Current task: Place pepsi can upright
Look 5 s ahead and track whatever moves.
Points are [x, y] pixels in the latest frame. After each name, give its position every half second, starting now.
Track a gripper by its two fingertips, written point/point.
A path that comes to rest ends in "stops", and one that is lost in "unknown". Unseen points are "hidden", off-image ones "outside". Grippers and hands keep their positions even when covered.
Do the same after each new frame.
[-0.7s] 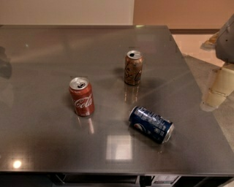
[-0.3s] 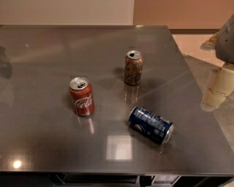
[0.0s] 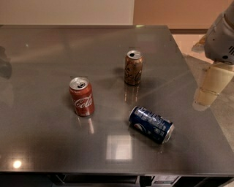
blue pepsi can: [151, 125] [151, 125] [151, 125] [151, 125] [151, 125] [151, 125] [152, 125] [155, 122] [157, 112] [156, 105] [151, 102]
robot gripper with beige fingers: [199, 107]/[194, 49] [171, 107]/[169, 56] [147, 112]/[152, 66] [133, 134]/[148, 89] [128, 147]/[147, 104] [128, 148]/[150, 108] [132, 141]/[151, 113] [138, 130]/[152, 112] [139, 118]/[152, 101] [139, 109]/[150, 93] [136, 104]/[144, 89]

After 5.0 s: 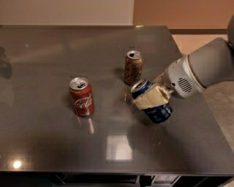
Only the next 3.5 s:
blue pepsi can: [151, 102] [148, 104] [147, 107] [147, 111] [148, 115] [149, 117] stops
robot gripper with beige fingers: [136, 104]/[144, 89] [135, 105]/[142, 90] [136, 110]/[141, 92] [138, 115]/[142, 96] [140, 119]/[144, 100] [141, 121]/[145, 102] [140, 121]/[145, 103] [141, 132]/[146, 96]

